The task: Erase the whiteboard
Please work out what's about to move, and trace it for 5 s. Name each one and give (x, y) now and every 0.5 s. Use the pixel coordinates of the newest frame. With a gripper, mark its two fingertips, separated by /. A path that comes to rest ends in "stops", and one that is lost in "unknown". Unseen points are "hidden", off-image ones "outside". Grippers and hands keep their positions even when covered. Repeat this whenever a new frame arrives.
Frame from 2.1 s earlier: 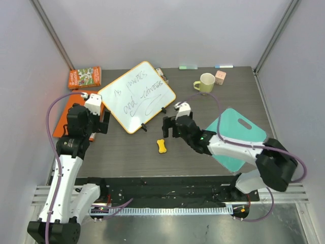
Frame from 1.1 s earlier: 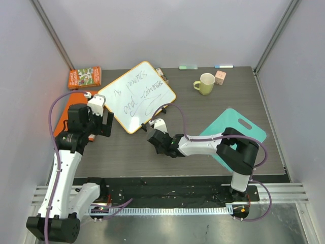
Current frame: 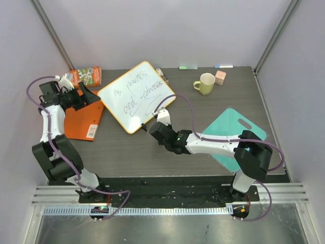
yellow bone-shaped eraser: hidden hidden hidden (149, 105) (149, 100) (155, 107) (164, 117) stops
robot's left gripper: (90, 102)/(99, 97) (96, 94)/(103, 89) (108, 98)/(110, 96) (111, 96)/(111, 95) stops
robot's right gripper: (162, 133)/(163, 133) (161, 116)/(162, 116) (156, 111)/(156, 111) (151, 104)/(151, 104) (147, 97)/(147, 97) (133, 105)/(133, 105) (132, 112)/(133, 112) (157, 112)/(169, 106) (160, 118)/(171, 113) (162, 120)/(170, 116) (160, 120)/(167, 116)

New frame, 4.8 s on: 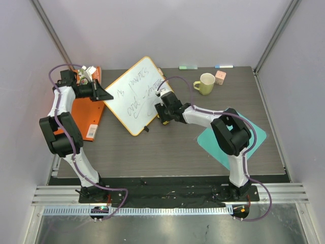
yellow bone-shaped eraser: (164, 118) (164, 118) (165, 116) (139, 105) (123, 99) (130, 101) (135, 106) (128, 114) hidden (153, 106) (134, 107)
robot's right gripper: (161, 118)/(168, 115) (162, 119)/(166, 117) (164, 117)/(166, 116) (138, 95)/(140, 94) (123, 100)/(125, 98) (131, 100)/(134, 99) (144, 101)/(147, 101) (124, 117)/(127, 116) (147, 109)/(150, 110) (154, 105)/(156, 106) (136, 111)/(138, 111)

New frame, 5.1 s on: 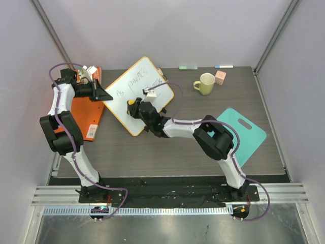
yellow bone-shaped eraser: (131, 107) (117, 91) (128, 88) (141, 80) (130, 85) (126, 86) (138, 76) (141, 70) (133, 75) (129, 77) (140, 70)
robot's left gripper: (112, 98)/(113, 98) (112, 98)/(112, 98) (112, 99)/(112, 99) (112, 100)/(112, 100) (112, 104)/(112, 103) (112, 104)/(112, 104) (113, 104)/(113, 104) (113, 106)/(113, 106) stops
robot's right gripper: (130, 106)/(133, 106) (118, 90)/(120, 90) (129, 88)/(132, 89) (142, 79)/(144, 80) (130, 84)/(133, 85) (125, 87)/(128, 88) (139, 75)/(142, 76) (140, 71)/(142, 72) (131, 77)/(133, 77) (130, 76)/(132, 77) (141, 69)/(143, 70)

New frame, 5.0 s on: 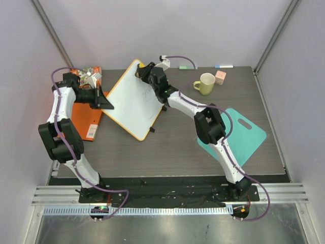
yellow bone-shaped eraser: (140, 71) (145, 65) (136, 71) (140, 85) (153, 94) (142, 95) (141, 96) (154, 103) (153, 112) (152, 115) (149, 109)
robot's right gripper: (140, 69)/(142, 71) (144, 65)/(146, 66) (133, 70)/(136, 71) (138, 85)/(140, 86) (153, 94)/(155, 96) (132, 93)/(134, 94) (145, 95)/(147, 97) (154, 101)/(156, 103) (152, 115)/(154, 116) (151, 114)/(153, 115) (149, 111)/(151, 112)

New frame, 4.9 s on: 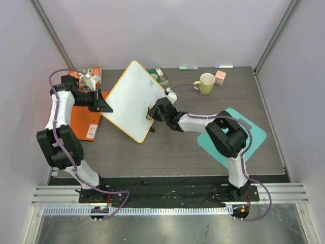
yellow bone-shaped eraser: (150, 113) (146, 95) (143, 80) (154, 84) (161, 87) (150, 74) (153, 81) (153, 95) (134, 105) (151, 101) (154, 109)
robot's right gripper: (149, 112)/(152, 113) (146, 95)/(148, 97) (144, 79)/(146, 81) (160, 87)/(162, 89) (159, 86)/(161, 88) (149, 74)/(151, 75) (151, 79)/(153, 81) (154, 96)/(155, 97) (128, 106)/(130, 107) (145, 99)/(147, 101) (154, 108)/(156, 109)

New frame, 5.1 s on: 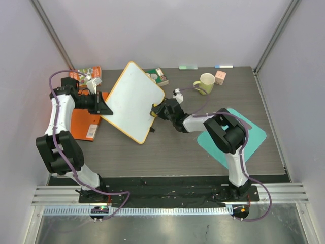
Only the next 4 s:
yellow bone-shaped eraser: (154, 110) (150, 113) (142, 117) (159, 114) (173, 128) (177, 135) (180, 136) hidden (182, 136)
robot's left gripper: (112, 113)/(113, 113) (112, 113)/(113, 113) (112, 113)/(112, 113) (113, 111)/(114, 111) (111, 110)/(113, 110) (106, 110)/(113, 111) (99, 104)/(112, 108) (88, 94)/(104, 97) (87, 90)/(104, 92)
robot's right gripper: (153, 110)/(155, 111) (149, 115)/(152, 116) (141, 117)/(143, 118) (157, 108)/(159, 109) (174, 130)/(177, 131) (177, 136)/(180, 137) (171, 135)/(183, 135) (174, 135)/(187, 135) (178, 134)/(193, 134)

